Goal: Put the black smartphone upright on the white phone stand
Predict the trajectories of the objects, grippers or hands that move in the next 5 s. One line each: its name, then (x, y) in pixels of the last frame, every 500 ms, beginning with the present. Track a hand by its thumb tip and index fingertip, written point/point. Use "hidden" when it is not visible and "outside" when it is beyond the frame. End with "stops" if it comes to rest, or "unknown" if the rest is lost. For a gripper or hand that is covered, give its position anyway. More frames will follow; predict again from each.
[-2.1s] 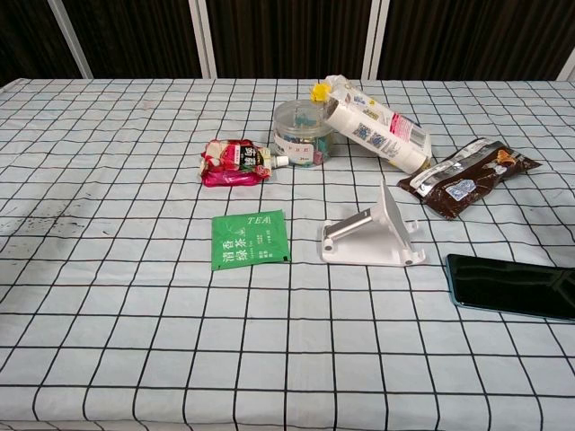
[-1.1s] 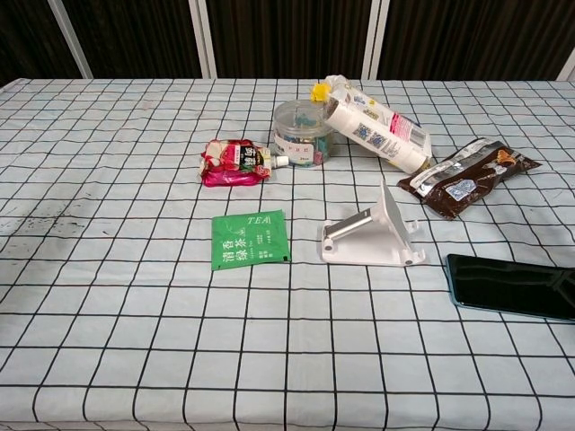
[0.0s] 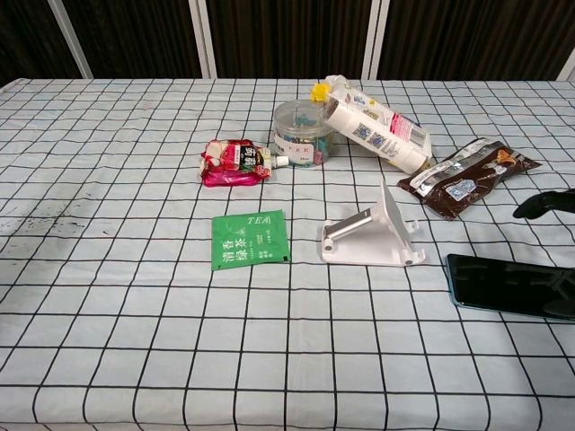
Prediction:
black smartphone: (520, 288) (520, 288) (520, 288) (520, 288) (521, 287) (524, 287) (525, 288) (530, 289) (537, 286) (538, 256) (516, 210)
five-fingered robot hand: (544, 309)/(515, 215) (546, 320)/(518, 240) (528, 318)/(507, 248) (509, 314)/(492, 251) (507, 313)/(495, 255) (510, 314)/(498, 257) (511, 316)/(499, 258) (516, 317)/(504, 261) (524, 314)/(512, 257) (529, 281)/(518, 223) (504, 231)/(493, 173)

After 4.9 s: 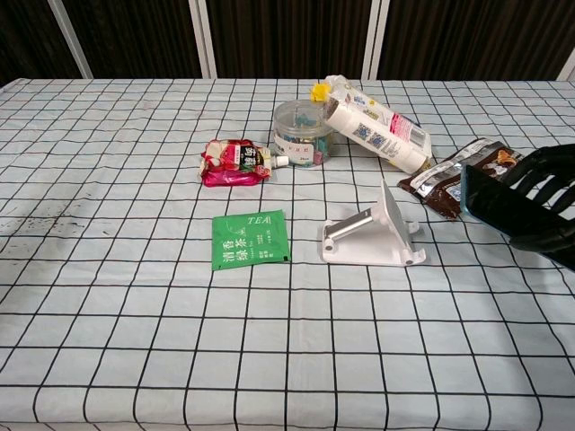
black smartphone: (525, 220) (480, 171) (423, 155) (403, 168) (408, 162) (400, 168) (400, 173) (400, 179) (402, 184) (397, 182) (399, 189)
five-fingered robot hand: (511, 242)/(502, 183) (473, 185)/(454, 133) (417, 166)/(405, 118) (397, 179)/(385, 131) (402, 174)/(393, 124) (394, 181)/(385, 129) (394, 183)/(388, 135) (394, 188)/(390, 141) (395, 194)/(392, 147) (391, 191)/(387, 145) (392, 200)/(386, 153)

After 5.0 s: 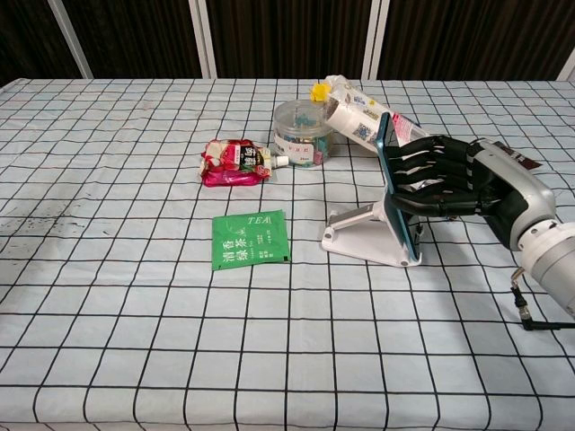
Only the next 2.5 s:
five-fingered robot hand: (392, 200)/(386, 153) (389, 202)/(382, 153) (385, 205)/(382, 154) (385, 214)/(394, 152) (388, 211)/(424, 118) (457, 203)/(489, 94)

